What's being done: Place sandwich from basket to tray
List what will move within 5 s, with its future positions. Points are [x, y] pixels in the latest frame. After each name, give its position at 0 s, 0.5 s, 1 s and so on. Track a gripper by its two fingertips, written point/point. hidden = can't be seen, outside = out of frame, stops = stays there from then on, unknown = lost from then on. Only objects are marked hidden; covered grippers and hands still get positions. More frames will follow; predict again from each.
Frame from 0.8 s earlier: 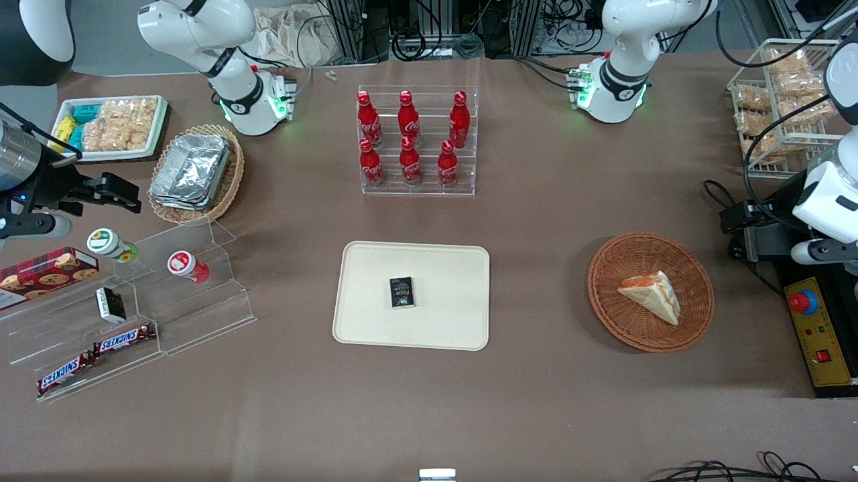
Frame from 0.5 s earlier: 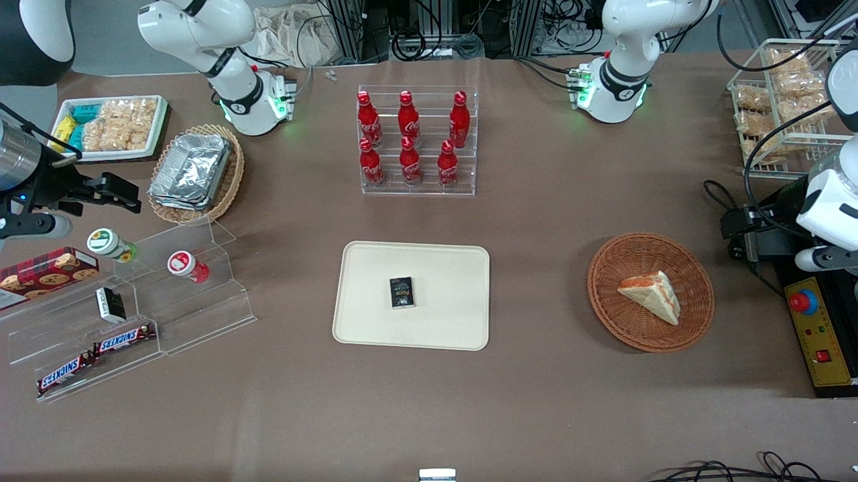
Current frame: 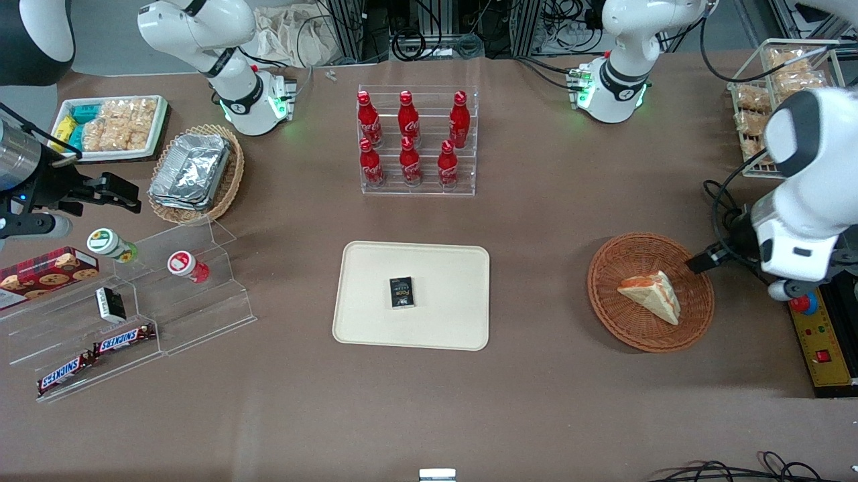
triangular sandwich: [653, 295] [653, 295] [653, 295] [653, 295] [652, 296] [649, 296] [617, 278] [585, 260] [525, 269] [480, 296] [465, 305]
gripper: [695, 274]/[731, 252] [663, 301]/[684, 272] [652, 309]/[670, 279] [648, 305]/[665, 276] [648, 307]/[661, 284] [652, 302]/[658, 292] [647, 277]/[653, 271] [592, 257]/[600, 252] [507, 252]/[515, 250] [474, 283]/[482, 282] [455, 299]/[463, 299]

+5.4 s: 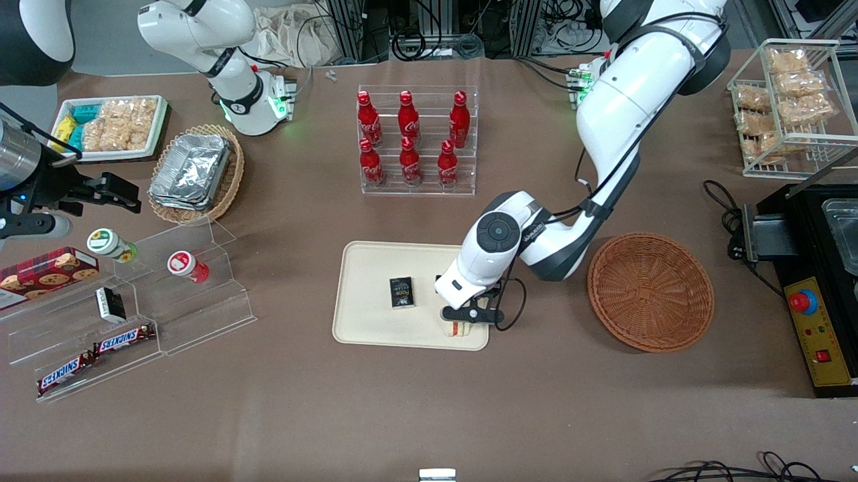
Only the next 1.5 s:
gripper: [446, 300]/[473, 302] [485, 275]/[527, 268] [588, 260]/[633, 247] [667, 238]/[713, 230]

